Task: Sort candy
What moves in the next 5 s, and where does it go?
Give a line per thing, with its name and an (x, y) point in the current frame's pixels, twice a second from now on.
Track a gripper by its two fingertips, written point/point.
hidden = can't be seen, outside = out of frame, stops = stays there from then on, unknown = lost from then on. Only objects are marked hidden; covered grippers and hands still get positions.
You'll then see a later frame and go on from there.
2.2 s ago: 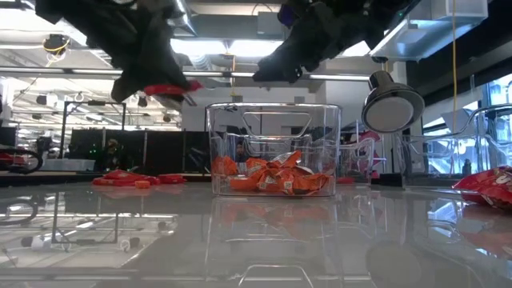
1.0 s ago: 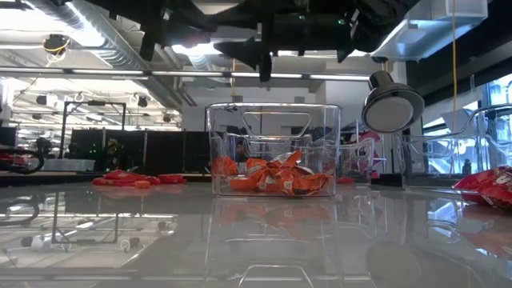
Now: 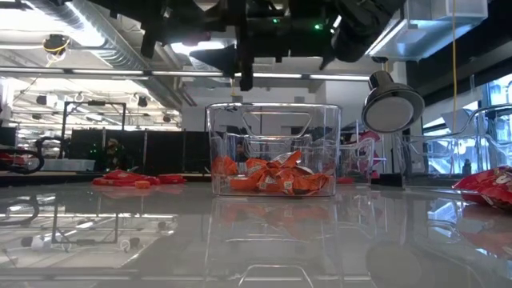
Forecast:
red KitKat bar: (191, 36) (204, 27) (227, 27) (287, 72) (303, 122) hidden hidden hidden hidden hidden hidden
red KitKat bar: (112, 182) (112, 182) (112, 182) (112, 182) (112, 182) (112, 182) (112, 182) (110, 182) (108, 182) (100, 183) (95, 183)
robot's left gripper: (211, 36)/(216, 27) (211, 36)/(216, 27) (199, 35)/(210, 19) (169, 84)/(185, 76) (168, 97)/(185, 89) (168, 98)/(185, 90) (134, 130)/(154, 128) (108, 169)/(129, 174) (99, 181)/(120, 188) (92, 176)/(115, 180) (84, 179)/(109, 183)
robot's right gripper: (185, 27)/(193, 54) (187, 43)/(188, 45) (213, 39)/(214, 40) (294, 96)/(295, 96) (311, 142)/(312, 141) (310, 153)/(314, 152) (298, 105)/(303, 107) (289, 103)/(293, 105) (295, 111)/(298, 114) stops

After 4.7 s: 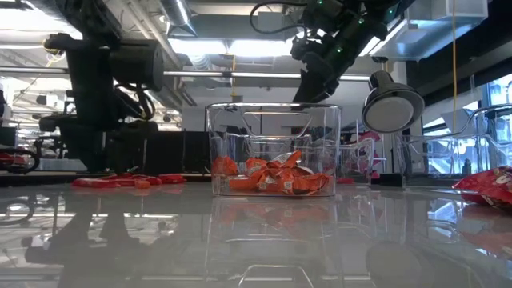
red KitKat bar: (95, 183) (95, 183) (104, 184) (111, 184) (111, 184) (113, 185) (114, 186) (113, 185) (99, 183) (92, 185) (93, 186)
robot's left gripper: (96, 170)/(120, 173) (85, 183)/(111, 186) (97, 184)/(117, 189) (115, 165)/(133, 162) (83, 172)/(108, 172) (82, 186)/(107, 184) (97, 177)/(122, 169) (101, 186)/(128, 177) (83, 187)/(110, 182) (105, 180)/(124, 178) (101, 170)/(122, 165)

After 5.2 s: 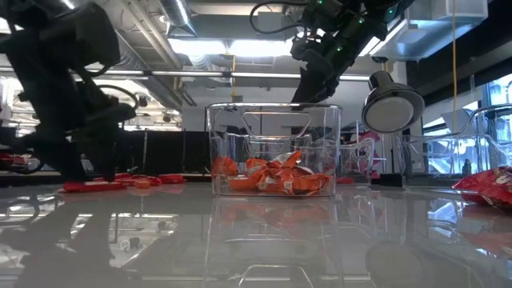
red KitKat bar: (93, 186) (95, 186) (96, 186) (99, 177) (130, 113) (170, 45) (166, 51) (165, 50) (165, 50) (170, 54) (236, 54)
robot's left gripper: (88, 185)/(112, 180) (84, 197)/(107, 196) (88, 195)/(102, 196) (104, 178)/(115, 176) (138, 119)/(146, 110) (182, 54)/(185, 36) (178, 64)/(180, 44) (180, 61)/(182, 41) (182, 62)/(185, 40) (185, 64)/(187, 42) (184, 36)/(185, 17)
robot's right gripper: (291, 108)/(295, 111) (291, 108)/(295, 111) (291, 108)/(295, 111) (291, 108)/(295, 111) (272, 82)/(273, 89) (226, 53)/(220, 52) (195, 52)/(191, 43) (185, 55)/(182, 47) (184, 55)/(184, 54) (191, 55)/(191, 54) (249, 52)/(248, 51)

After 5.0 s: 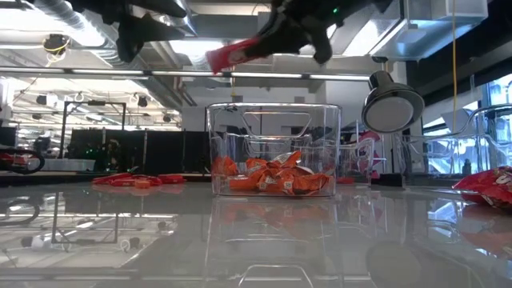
red KitKat bar: (236, 54) (259, 70) (281, 86) (299, 98) hidden hidden hidden hidden hidden hidden hidden
red KitKat bar: (130, 182) (130, 182) (130, 182) (130, 182) (130, 182) (130, 182) (130, 182) (130, 182) (136, 173) (144, 158) (158, 137)
robot's left gripper: (184, 36)/(185, 17) (187, 41)/(189, 24) (182, 62)/(189, 41) (171, 89)/(181, 70) (169, 96)/(180, 77) (125, 146)/(144, 141) (129, 170)/(144, 171) (126, 188)/(137, 191) (128, 190)/(135, 191) (139, 172)/(146, 172) (159, 138)/(164, 134)
robot's right gripper: (249, 52)/(248, 51) (275, 65)/(275, 65) (286, 79)/(286, 79) (304, 99)/(305, 99) (309, 107)/(315, 107) (297, 97)/(302, 102) (292, 101)/(295, 105) (293, 111)/(296, 114) (296, 113)/(298, 116) stops

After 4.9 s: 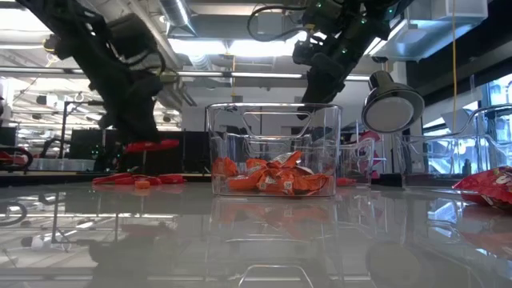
red KitKat bar: (151, 146) (183, 105) (200, 82) (205, 74) (206, 73) (217, 75) (221, 78) (248, 78) (283, 89) (303, 121) hidden
robot's left gripper: (152, 146)/(158, 143) (190, 102)/(195, 95) (201, 82)/(205, 73) (204, 79)/(210, 70) (206, 73)/(211, 66) (216, 77)/(221, 71) (218, 74)/(223, 68) (211, 81)/(219, 72) (190, 105)/(199, 97) stops
robot's right gripper: (299, 115)/(301, 118) (290, 108)/(292, 111) (271, 96)/(275, 101) (233, 87)/(239, 93) (219, 65)/(226, 80) (217, 55)/(224, 73) (220, 64)/(223, 71) (230, 68)/(231, 70) (292, 80)/(293, 80) (302, 116)/(304, 116) (302, 118)/(312, 120)

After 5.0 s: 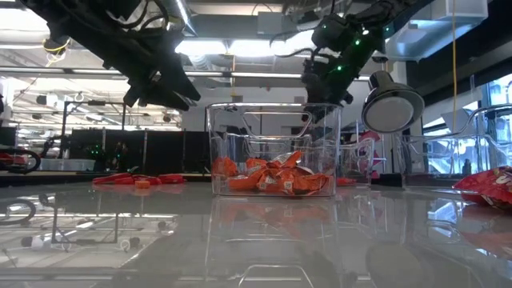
red KitKat bar: (171, 178) (171, 178) (171, 178) (173, 177) (178, 174) (181, 173) (188, 167) (199, 145) (207, 112) (215, 79) (221, 60)
robot's left gripper: (189, 108)/(199, 99) (157, 137)/(171, 134) (164, 142)/(178, 140) (165, 180)/(180, 178) (169, 183)/(184, 182) (177, 179)/(187, 178) (187, 176)/(189, 176) (204, 146)/(206, 145) (218, 105)/(220, 103) (221, 83)/(222, 81) (227, 62)/(229, 59)
robot's right gripper: (302, 118)/(312, 120) (282, 102)/(290, 105) (279, 99)/(287, 102) (281, 101)/(289, 104) (283, 103)/(290, 105) (283, 103)/(291, 106) (285, 104)/(292, 107) (285, 108)/(291, 110) (277, 103)/(284, 107) (253, 87)/(256, 107) (238, 62)/(236, 83)

